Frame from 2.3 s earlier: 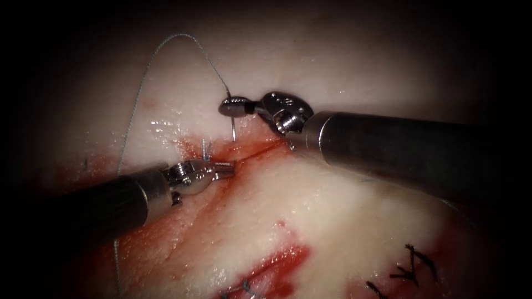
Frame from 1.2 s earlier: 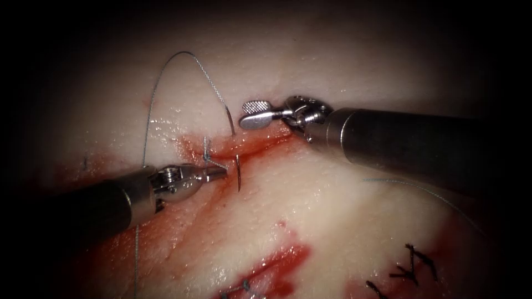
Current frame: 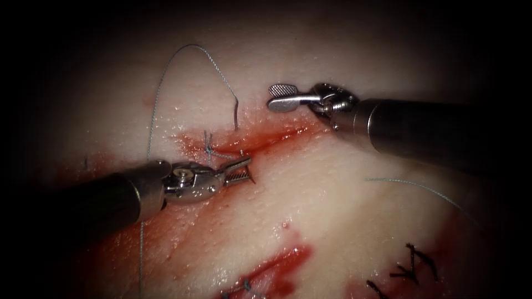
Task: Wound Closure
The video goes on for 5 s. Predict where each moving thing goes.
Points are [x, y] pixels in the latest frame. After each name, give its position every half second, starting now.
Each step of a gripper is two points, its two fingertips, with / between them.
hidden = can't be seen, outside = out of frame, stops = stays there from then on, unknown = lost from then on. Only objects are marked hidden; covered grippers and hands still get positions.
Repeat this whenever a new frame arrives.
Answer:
curved suture needle: [240, 144] [242, 145] [239, 140] [242, 152] [251, 175] [244, 140] [227, 71] [243, 92] [258, 114] [264, 116] [269, 121]
blue-grey suture thread: [153, 119] [152, 120] [153, 118] [170, 131] [161, 153] [186, 167] [209, 167] [216, 150] [223, 133] stops
left gripper: [251, 159]/[250, 177] [260, 154]/[258, 180] [258, 165]/[260, 174] [258, 175]/[261, 186] [276, 210]/[277, 222] [271, 174]/[274, 187] [259, 109]/[264, 124] [274, 131]/[278, 144] [288, 153]/[292, 164] [292, 153]/[295, 165] [295, 156]/[298, 167]
right gripper: [270, 90]/[267, 105] [269, 91]/[266, 106] [268, 93]/[265, 108] [266, 96]/[264, 109] [268, 98]/[268, 112] [270, 92]/[272, 112] [282, 79]/[282, 94] [285, 84]/[287, 96] [288, 90]/[293, 99] [272, 98]/[277, 108] [264, 103]/[268, 113]

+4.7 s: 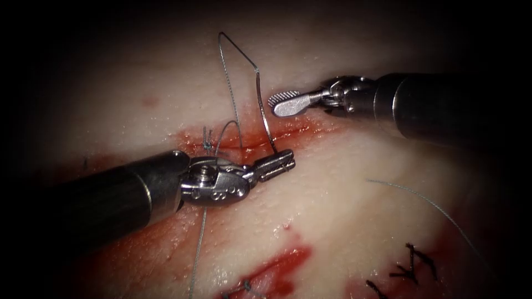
curved suture needle: [264, 116] [272, 124] [278, 124] [284, 124] [286, 127] [276, 138] [270, 146] [269, 146] [259, 145] [238, 130] [229, 133]
blue-grey suture thread: [223, 133] [224, 133] [225, 131] [227, 129] [227, 128] [224, 131] [221, 135] [215, 139] [213, 143] [208, 141] [205, 141]
left gripper: [292, 153]/[294, 164] [298, 158]/[300, 169] [283, 162]/[288, 187] [269, 166]/[275, 205] [257, 166]/[263, 212] [251, 153]/[254, 173] [245, 143]/[246, 149] [239, 140]/[239, 146] [234, 143]/[234, 149] [233, 144]/[232, 152] [227, 143]/[227, 150]
right gripper: [269, 101]/[274, 111] [260, 105]/[265, 114] [263, 105]/[267, 113] [266, 105]/[269, 112] [266, 106]/[268, 113] [255, 111]/[257, 119] [248, 115]/[250, 123] [247, 115]/[249, 124] [239, 113]/[240, 121] [229, 91]/[225, 102] [219, 96]/[217, 107]

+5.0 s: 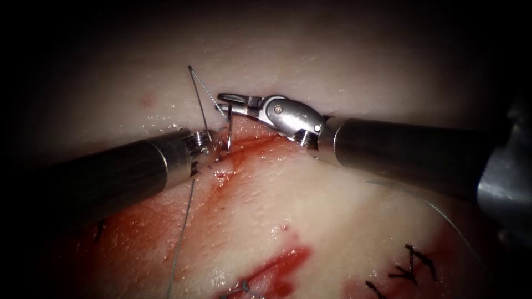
curved suture needle: [229, 133] [230, 134] [232, 133] [234, 132] [235, 130] [236, 130] [237, 129] [237, 131] [235, 137] [233, 144] [230, 149]
left gripper: [227, 143]/[227, 150] [226, 145]/[224, 153] [234, 150]/[234, 160] [243, 156]/[243, 167] [251, 162]/[253, 174] [245, 169]/[246, 178] [239, 176]/[240, 183] [233, 180]/[233, 186] [229, 182]/[230, 187] [225, 183]/[225, 189] [216, 179]/[217, 188]
right gripper: [219, 96]/[217, 107] [220, 100]/[218, 111] [221, 101]/[219, 112] [221, 102]/[219, 113] [221, 103]/[220, 114] [221, 100]/[221, 111] [222, 96]/[221, 108] [221, 97]/[221, 108] [218, 106]/[217, 116] [216, 120]/[216, 129] [218, 130]/[218, 139]

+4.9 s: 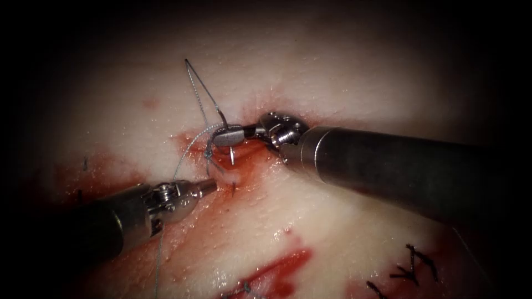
curved suture needle: [230, 149] [230, 145] [230, 141] [229, 137] [229, 139] [236, 164] [243, 200] [226, 215] [208, 232] [195, 253] [192, 249]
blue-grey suture thread: [199, 136] [198, 137] [197, 138] [197, 139] [194, 140] [190, 146] [188, 148] [185, 154] [183, 162] [183, 171] [197, 174]
left gripper: [215, 181]/[216, 189] [219, 169]/[222, 186] [224, 157]/[227, 184] [232, 150]/[236, 179] [254, 162]/[255, 172] [259, 191]/[262, 201] [263, 228]/[265, 240] [241, 252]/[242, 266] [224, 271]/[224, 287] outside outside
right gripper: [214, 132]/[214, 140] [234, 120]/[235, 131] [255, 108]/[256, 122] [271, 99]/[272, 115] [269, 102]/[270, 118] [269, 104]/[272, 123] [264, 109]/[269, 138] [252, 132]/[260, 166] [240, 148]/[249, 184] [230, 150]/[233, 169] [225, 167]/[226, 174]

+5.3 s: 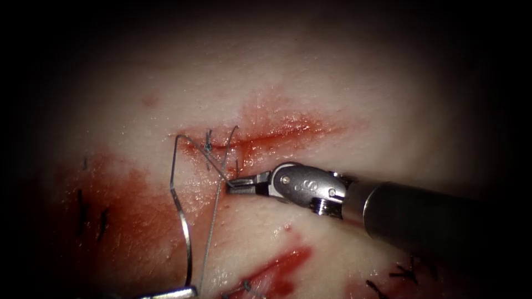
curved suture needle: [186, 238] [136, 217] hidden hidden [25, 169] [30, 170] [56, 170] [88, 169] [90, 170] [59, 162] [58, 161]
blue-grey suture thread: [217, 175] [212, 213] [211, 183] [210, 157] [208, 155] [208, 153] [201, 178] [191, 213] [194, 224] [204, 240] [204, 237]
left gripper: [195, 290]/[199, 298] [149, 265]/[157, 280] [72, 243]/[83, 256] [30, 225]/[45, 236] [37, 213]/[50, 223] [46, 210]/[58, 220] [72, 209]/[83, 218] [106, 204]/[114, 214] [108, 203]/[116, 212] [77, 194]/[86, 202] [74, 190]/[83, 199]
right gripper: [227, 184]/[227, 191] [210, 268]/[212, 272] [213, 247]/[221, 279] [248, 177]/[253, 225] [244, 149]/[246, 191] [227, 152]/[228, 173] [221, 195]/[221, 203] [216, 247]/[216, 255] outside [229, 215]/[242, 266] [257, 152]/[264, 195]

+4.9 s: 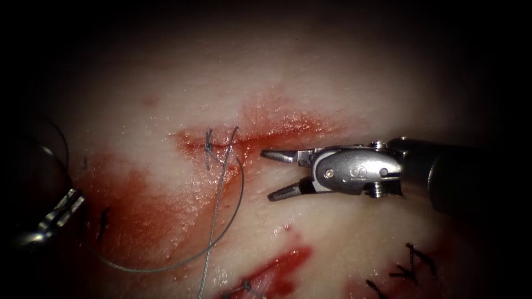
blue-grey suture thread: [204, 237] [204, 237] [204, 231] [208, 241] [196, 217] [189, 198] [217, 158] [212, 157] [213, 153] stops
left gripper: [74, 190]/[83, 199] [76, 190]/[85, 199] [77, 192]/[86, 201] [81, 194]/[91, 202] [82, 194]/[91, 202] [82, 194]/[90, 202] [66, 191]/[75, 199] [10, 182]/[20, 189] [6, 181]/[16, 189] [31, 184]/[41, 192] [75, 189]/[85, 198]
right gripper: [262, 154]/[269, 198] [235, 144]/[244, 182] [231, 162]/[232, 169] [232, 243]/[234, 251] outside [212, 256]/[228, 287] [280, 187]/[294, 239] [295, 179]/[304, 233] [333, 187]/[346, 233] [323, 171]/[334, 213] [281, 140]/[286, 180]

